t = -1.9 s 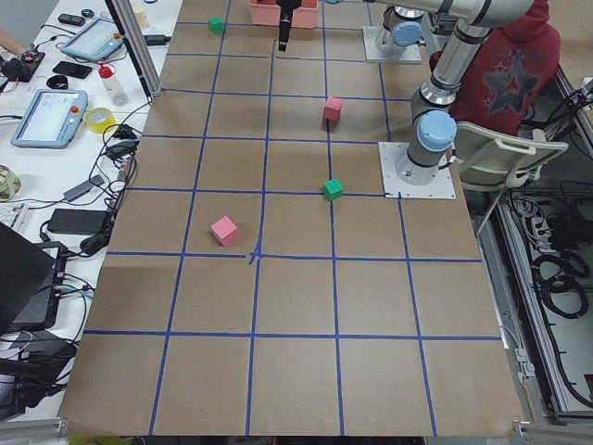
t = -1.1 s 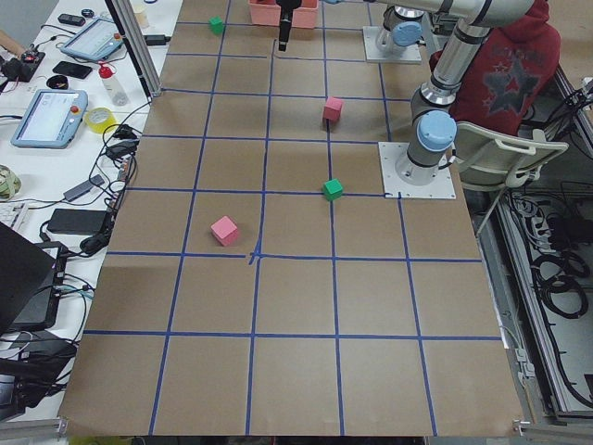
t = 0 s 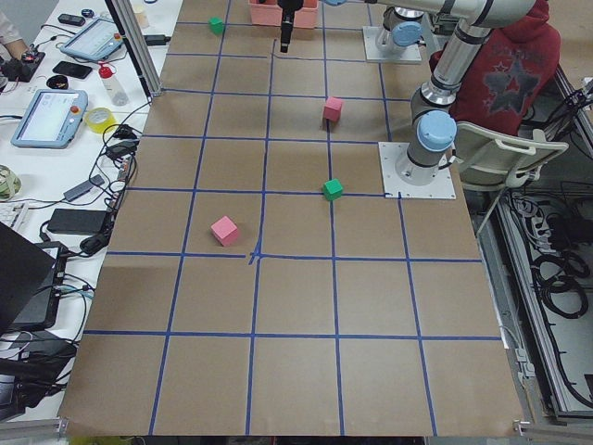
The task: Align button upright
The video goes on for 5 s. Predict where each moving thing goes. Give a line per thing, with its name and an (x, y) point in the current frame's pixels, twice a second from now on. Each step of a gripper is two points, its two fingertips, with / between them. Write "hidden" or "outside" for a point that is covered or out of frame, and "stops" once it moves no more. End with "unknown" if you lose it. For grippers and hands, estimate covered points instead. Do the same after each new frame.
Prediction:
robot's right gripper: outside outside outside outside outside outside outside outside (287, 6)/outside (287, 10)/(289, 1) (287, 7)/(287, 3)

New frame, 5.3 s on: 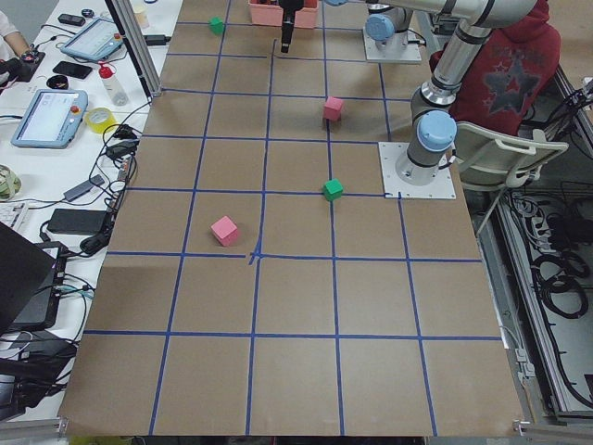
yellow-capped black push button: hidden hidden (250, 7) (249, 19) (248, 42) (248, 60) (249, 79) (250, 95) stops
robot's right gripper: (284, 0)/outside outside outside (254, 22)/(256, 18) (249, 49)/(251, 45) (251, 74)/(252, 70) (252, 93)/(252, 89) (252, 94)/(252, 88) (254, 81)/(254, 68) (257, 35)/(259, 22) outside

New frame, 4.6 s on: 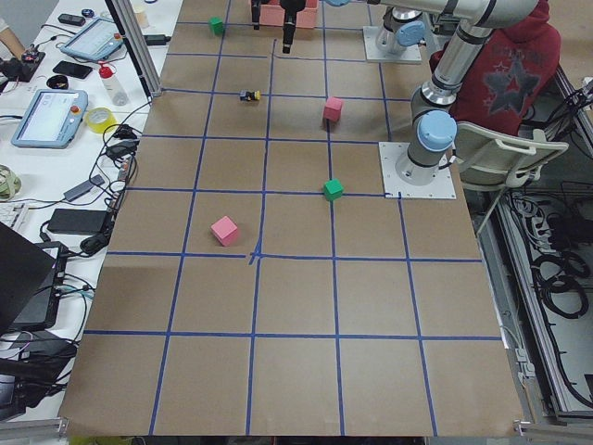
robot's left gripper: (286, 54)/(287, 37) (286, 54)/(288, 37) (287, 55)/(288, 37) (287, 55)/(288, 37) (289, 57)/(290, 39) (290, 59)/(291, 41) (280, 72)/(280, 54) (272, 89)/(273, 71) (263, 98)/(266, 80) (259, 101)/(261, 85) (258, 102)/(260, 87)
robot's right gripper: (259, 28)/(261, 14) outside outside outside stops

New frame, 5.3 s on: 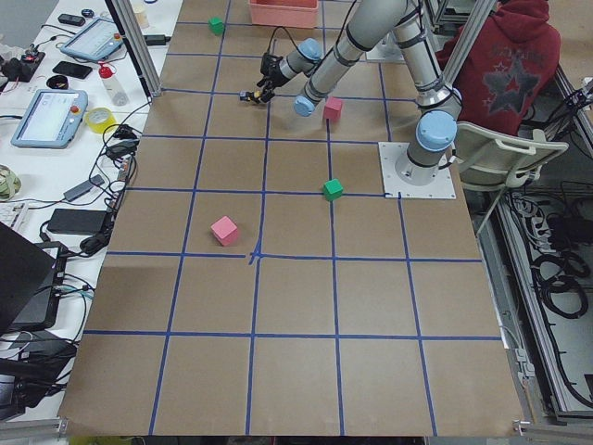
yellow-capped black push button: (250, 95) (250, 95) (248, 93) (243, 85) (258, 82) (274, 80) (271, 83) (268, 86) stops
robot's left gripper: (257, 102)/(259, 88) (258, 103)/(259, 93) (257, 100)/(258, 94) (251, 91)/(253, 84) (263, 83)/(263, 76) (282, 79)/(279, 72) (276, 79)/(273, 73) (270, 84)/(266, 78) (270, 86)/(266, 80) (270, 86)/(264, 76) (269, 70)/(263, 54)

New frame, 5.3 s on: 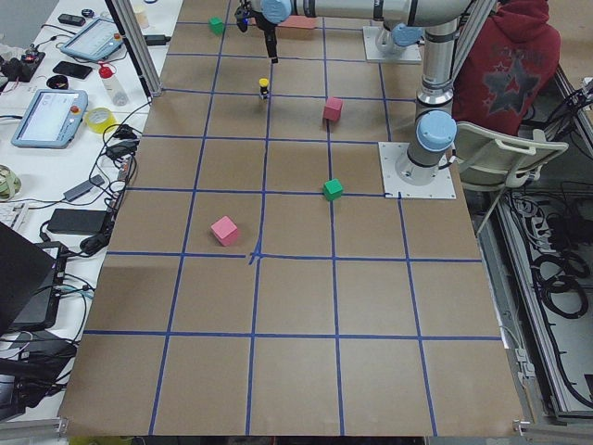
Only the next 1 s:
robot's left gripper: (276, 64)/(274, 47) (294, 57)/(297, 40) (289, 60)/(292, 43)

